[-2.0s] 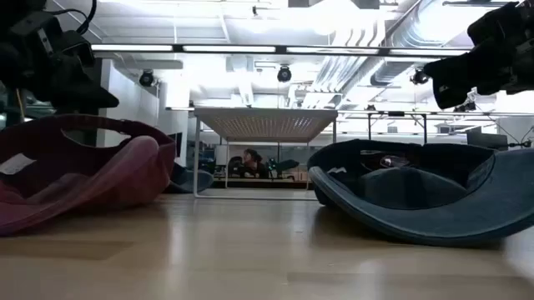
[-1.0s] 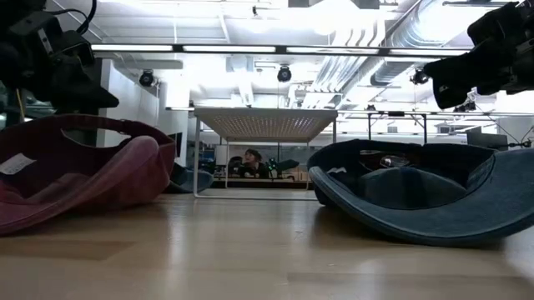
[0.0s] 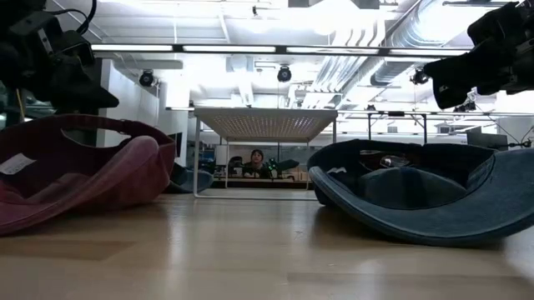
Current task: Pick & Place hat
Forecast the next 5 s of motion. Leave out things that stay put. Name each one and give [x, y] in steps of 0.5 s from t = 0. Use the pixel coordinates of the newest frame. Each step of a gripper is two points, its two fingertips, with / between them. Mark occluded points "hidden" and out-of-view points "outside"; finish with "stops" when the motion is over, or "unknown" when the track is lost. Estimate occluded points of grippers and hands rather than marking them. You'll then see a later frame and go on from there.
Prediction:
robot's right gripper: [424, 71]/[424, 71] [424, 71]/[424, 71] [424, 71]/[424, 71] [424, 70]/[424, 70] [424, 70]/[424, 71] [424, 71]/[424, 71] [415, 77]/[415, 77] [416, 106]/[416, 106] [395, 118]/[395, 118] [372, 139]/[372, 135] [367, 155]/[367, 146]

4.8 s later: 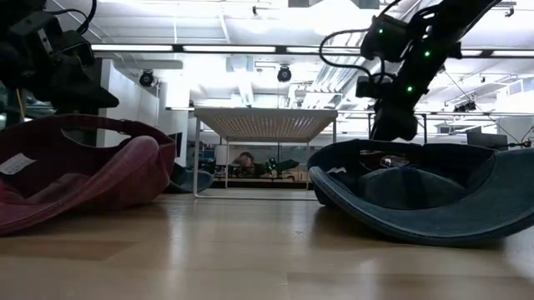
maroon baseball cap: [385, 169] [385, 169] [385, 169] [385, 170] [385, 168] [382, 160] [379, 140] [379, 112] [362, 73] [333, 33] [312, 17]
robot's right gripper: [369, 152]/[369, 144] [366, 163]/[363, 153] [369, 164]/[366, 154] [368, 171]/[366, 164] [367, 166]/[367, 166] [369, 140]/[369, 140] [369, 107]/[369, 107] [371, 69]/[371, 69] [358, 29]/[358, 29] outside outside

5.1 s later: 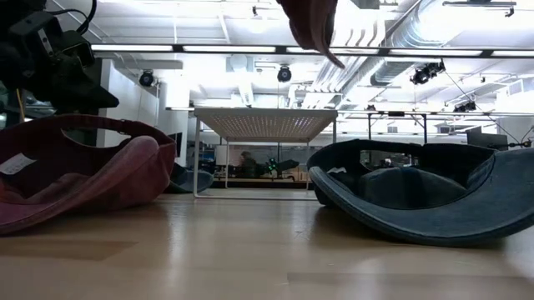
maroon baseball cap: [310, 13] [307, 5] [308, 6] [305, 2] [302, 1] [299, 1] [297, 0] [298, 1] stops
robot's left gripper: [118, 105]/[118, 104] [119, 103]/[119, 102] [120, 101]/[120, 101] [138, 43]/[138, 40] [154, 4]/outside outside outside outside outside outside outside

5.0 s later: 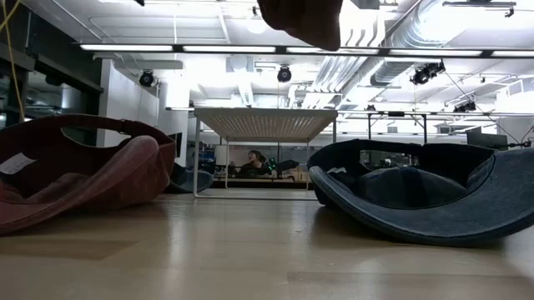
maroon baseball cap: [301, 3] [304, 2] [306, 1] [306, 1] [307, 0] [308, 1] [297, 7] [256, 17] [245, 29] [250, 46] [251, 63]
robot's left gripper: outside outside outside outside outside outside outside outside outside [250, 16]/[250, 14] [257, 29]/[258, 26]
robot's right gripper: outside outside outside outside outside outside outside outside outside outside/[338, 3] [333, 0]/[340, 5]

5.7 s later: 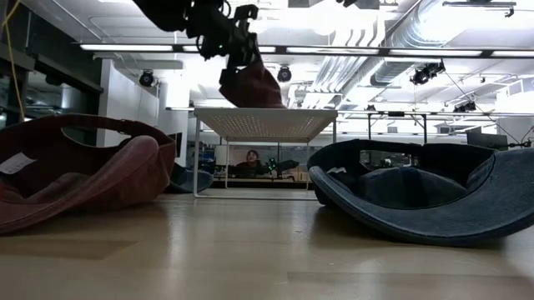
maroon baseball cap: [253, 88] [254, 94] [254, 99] [253, 101] [253, 103] [255, 103] [256, 103] [258, 100] stops
robot's left gripper: [259, 64]/[259, 62] [258, 74]/[259, 73] [251, 83]/[251, 81] [249, 84]/[249, 82] [256, 87]/[256, 85] [255, 90]/[256, 88] [260, 94]/[264, 85] [260, 84]/[270, 68] [256, 82]/[269, 68] [250, 89]/[265, 77] [255, 91]/[268, 76]

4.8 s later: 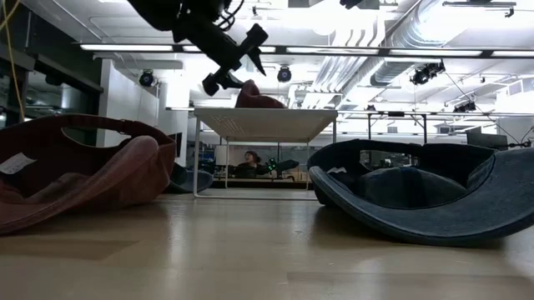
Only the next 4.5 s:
robot's left gripper: [253, 88]/[266, 74] [257, 92]/[269, 77] [259, 91]/[260, 90] [252, 82]/[253, 80] [244, 83]/[245, 82] [245, 83]/[247, 82] [251, 88]/[252, 86] [250, 89]/[254, 85] [243, 100]/[257, 87] [226, 97]/[241, 85]

